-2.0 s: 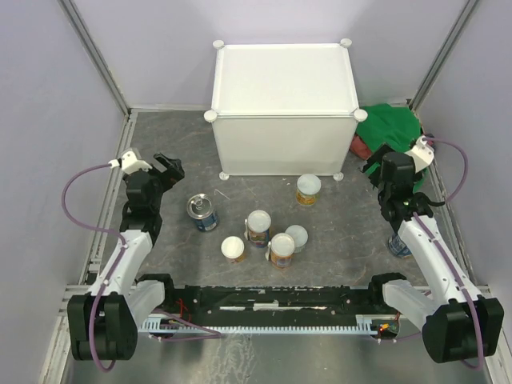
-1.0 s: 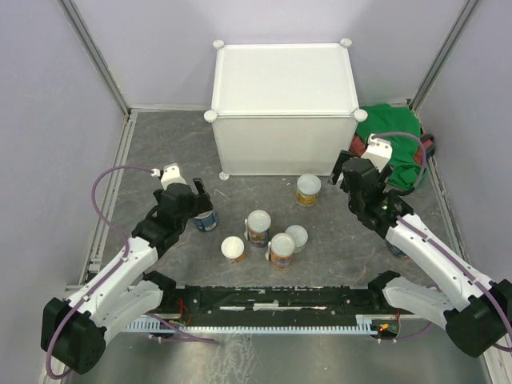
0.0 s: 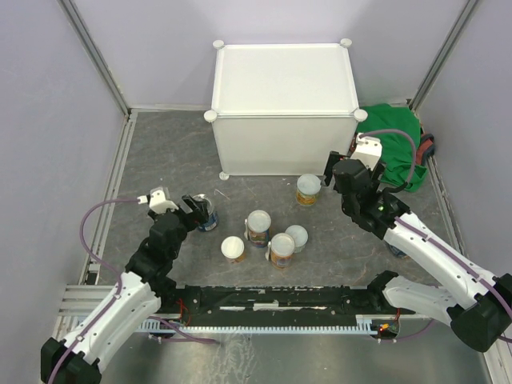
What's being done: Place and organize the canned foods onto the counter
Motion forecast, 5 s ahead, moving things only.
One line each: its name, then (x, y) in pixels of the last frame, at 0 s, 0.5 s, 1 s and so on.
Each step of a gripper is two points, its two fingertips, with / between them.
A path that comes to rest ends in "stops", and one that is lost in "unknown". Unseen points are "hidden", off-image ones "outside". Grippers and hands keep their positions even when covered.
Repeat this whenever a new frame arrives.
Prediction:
blue labeled can: (202, 212) (203, 213) (211, 215) (217, 214) (220, 213) (222, 213) (221, 213) (222, 207) (224, 197) (228, 174) (234, 176)
robot's left gripper: (182, 211)/(205, 202) (189, 212)/(213, 206) (196, 208)/(221, 203) (201, 206)/(226, 203) (205, 208)/(231, 207) (208, 210)/(233, 210) (210, 212)/(235, 213) (212, 206)/(237, 205) (209, 201)/(235, 198) (221, 194)/(221, 194) (210, 194)/(231, 193)
robot's right gripper: (331, 169)/(361, 175) (332, 169)/(362, 175) (334, 168)/(365, 174) (335, 169)/(366, 174) (336, 169)/(368, 175) (338, 170)/(369, 176) (340, 170)/(372, 176) (338, 170)/(370, 176) (336, 169)/(368, 174) (335, 173)/(366, 177) (334, 175)/(364, 178)

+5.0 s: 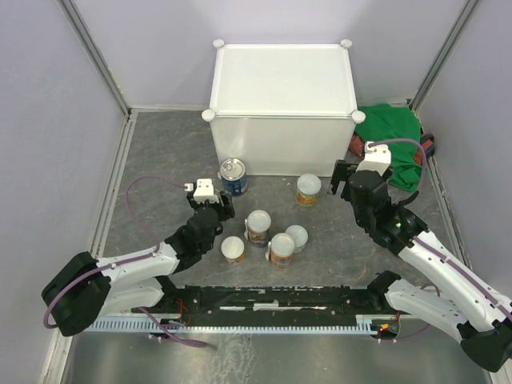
blue labeled can: (234, 176) (234, 176) (234, 176) (234, 177) (233, 178) (229, 183) (220, 187) (212, 179) (210, 152) (222, 118) (234, 85)
robot's left gripper: (210, 194)/(230, 193) (220, 188)/(246, 189) (221, 178)/(246, 178) (222, 172)/(247, 172) (222, 167)/(247, 167) (220, 170)/(245, 169) (208, 179)/(233, 180) (197, 174)/(224, 173) (189, 145)/(219, 143) (201, 103)/(234, 102) (217, 67)/(251, 67)

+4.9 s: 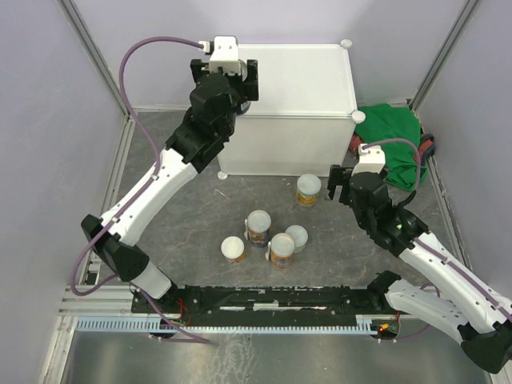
blue labeled can: (235, 87) (222, 70) (225, 63) (232, 58) (236, 55) (238, 55) (238, 56) (237, 57) (236, 58) (238, 58) (246, 62)
robot's left gripper: (216, 70)/(250, 71) (209, 52)/(239, 50) (208, 47)/(237, 45) (218, 40)/(246, 39) (221, 36)/(249, 34) (224, 36)/(252, 36) (226, 38)/(254, 39) (224, 41)/(253, 42) (223, 41)/(252, 41) (223, 39)/(251, 38) (236, 39)/(266, 41)
robot's right gripper: (329, 180)/(360, 181) (326, 177)/(357, 177) (321, 176)/(352, 175) (319, 177)/(350, 176) (317, 178)/(347, 177) stops

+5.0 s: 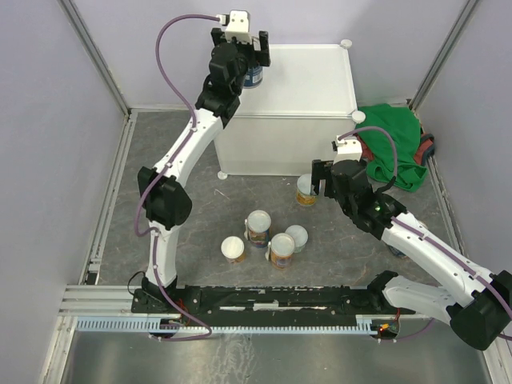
blue labeled can: (248, 62) (250, 64) (250, 64) (250, 62) (250, 62) (250, 61) (241, 56) stops
robot's left gripper: (238, 37)/(268, 39) (233, 35)/(265, 36) (217, 31)/(250, 30) (257, 79)/(257, 79) (261, 71)/(261, 71) (263, 67)/(263, 67) (253, 61)/(253, 61) (253, 59)/(253, 59) (247, 71)/(254, 71) (272, 114)/(285, 118) (284, 145)/(298, 151)
robot's right gripper: (314, 178)/(344, 176) (314, 178)/(344, 175) (315, 177)/(345, 175) (318, 174)/(348, 173) (320, 174)/(350, 173) (318, 175)/(348, 174) (318, 175)/(348, 174) (318, 175)/(348, 174) (325, 179)/(356, 178) (357, 185)/(387, 197) (398, 195)/(420, 219)

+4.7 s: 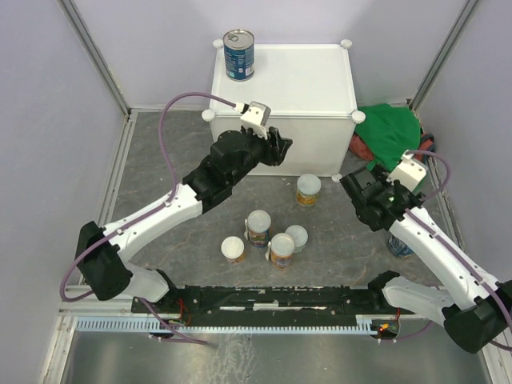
robot's left gripper: (278, 135)/(292, 140) (283, 152)/(298, 160) (254, 121)/(278, 130) (231, 110)/(250, 118) (234, 110)/(252, 124) (222, 113)/(241, 124) (244, 125)/(270, 132) (243, 127)/(270, 133) (241, 129)/(269, 135) stops
robot's right gripper: (378, 190)/(404, 209) (409, 200)/(429, 226) (407, 208)/(425, 233) (407, 207)/(424, 232) (406, 208)/(424, 232) (406, 208)/(424, 232) (413, 209)/(430, 234) (410, 215)/(427, 240) (411, 220)/(428, 245) stops

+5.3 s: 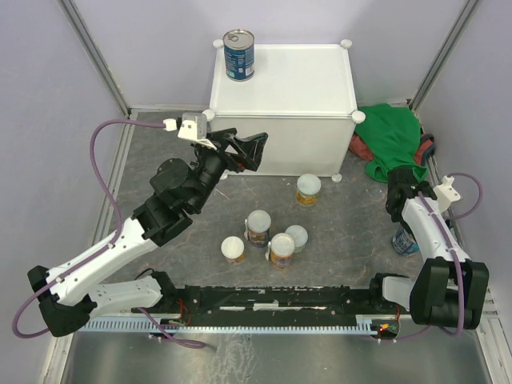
blue labeled can: (408, 239) (406, 233) (388, 218) (352, 205) (330, 206) (328, 215) (329, 227) (320, 214) (309, 180) (297, 142) (292, 115)
robot's left gripper: (237, 129)/(266, 133) (236, 132)/(265, 136) (236, 133)/(264, 137) (233, 137)/(262, 140) (230, 141)/(259, 144) (220, 145)/(250, 146) (214, 148)/(243, 148) (212, 150)/(241, 150) (208, 152)/(237, 151) (202, 153)/(231, 152) (202, 155)/(231, 154)
robot's right gripper: (412, 223)/(430, 246) (408, 218)/(430, 238) (383, 203)/(409, 216) (339, 192)/(366, 201) (321, 192)/(347, 199) (319, 205)/(346, 209) (317, 217)/(345, 217) (308, 205)/(338, 202) (296, 175)/(329, 169) (276, 132)/(312, 125) (278, 97)/(314, 93)

